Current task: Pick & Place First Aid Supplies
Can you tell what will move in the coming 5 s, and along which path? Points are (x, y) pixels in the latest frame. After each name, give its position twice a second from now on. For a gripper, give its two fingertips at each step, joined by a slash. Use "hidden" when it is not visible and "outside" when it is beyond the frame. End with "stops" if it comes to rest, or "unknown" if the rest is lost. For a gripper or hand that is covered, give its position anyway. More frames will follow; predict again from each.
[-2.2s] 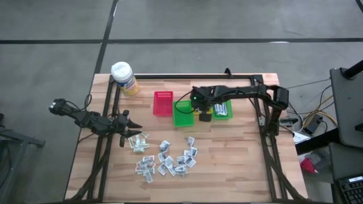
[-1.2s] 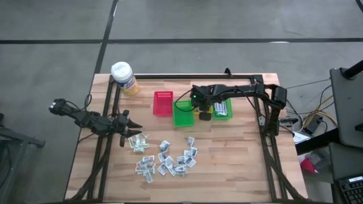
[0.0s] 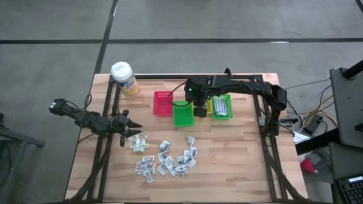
robot's right gripper: (194, 103)/(194, 102) (191, 114)/(191, 114) (192, 131)/(192, 131) (193, 138)/(193, 138) (191, 142)/(191, 142) (192, 144)/(192, 144) (192, 146)/(192, 145) stops

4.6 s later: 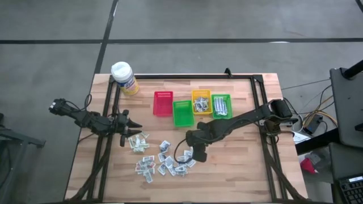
robot's right gripper: (194, 148)/(195, 144) (193, 148)/(194, 144) (191, 146)/(192, 142) (188, 145)/(189, 140) (189, 145)/(190, 141) (188, 144)/(189, 140) (188, 144)/(189, 140) (190, 144)/(191, 141) (190, 143)/(191, 141) (190, 145)/(190, 145) (180, 146)/(180, 146)

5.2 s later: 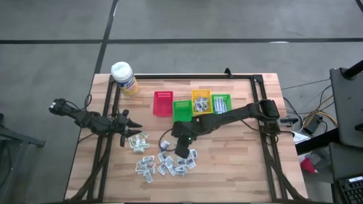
robot's right gripper: (177, 147)/(177, 147) (172, 142)/(172, 142) (182, 120)/(182, 120) (192, 102)/(192, 102) (198, 97)/(198, 97) (201, 102)/(201, 102) (199, 100)/(199, 100) (200, 101)/(200, 97) (200, 102)/(201, 96) (202, 106)/(202, 99) (202, 107)/(202, 100)

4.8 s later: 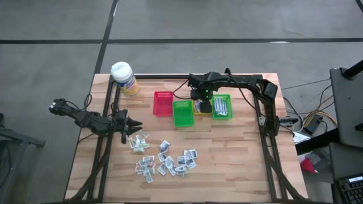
robot's right gripper: (202, 106)/(202, 100) (198, 103)/(198, 97) (199, 101)/(199, 95) (200, 109)/(201, 104) (199, 127)/(198, 120) (194, 147)/(191, 140) (175, 147)/(174, 139) (167, 148)/(166, 140) stops

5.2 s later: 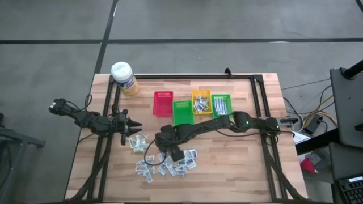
robot's right gripper: (169, 149)/(166, 142) (169, 150)/(166, 143) (168, 148)/(167, 145) (168, 146)/(168, 146) (173, 144)/(173, 144) (177, 148)/(177, 148) (179, 139)/(179, 139) (188, 126)/(188, 125) (190, 111)/(190, 111) (194, 97)/(194, 96) (196, 96)/(196, 96)

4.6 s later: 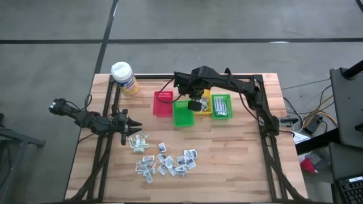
robot's right gripper: (194, 95)/(194, 95) (196, 98)/(196, 97) (198, 103)/(198, 103) (205, 106)/(205, 106) (201, 105)/(201, 105) (201, 104)/(201, 104) (200, 102)/(200, 102) (197, 102)/(198, 99) (193, 105)/(193, 103) (192, 130)/(192, 127) (194, 148)/(194, 146)

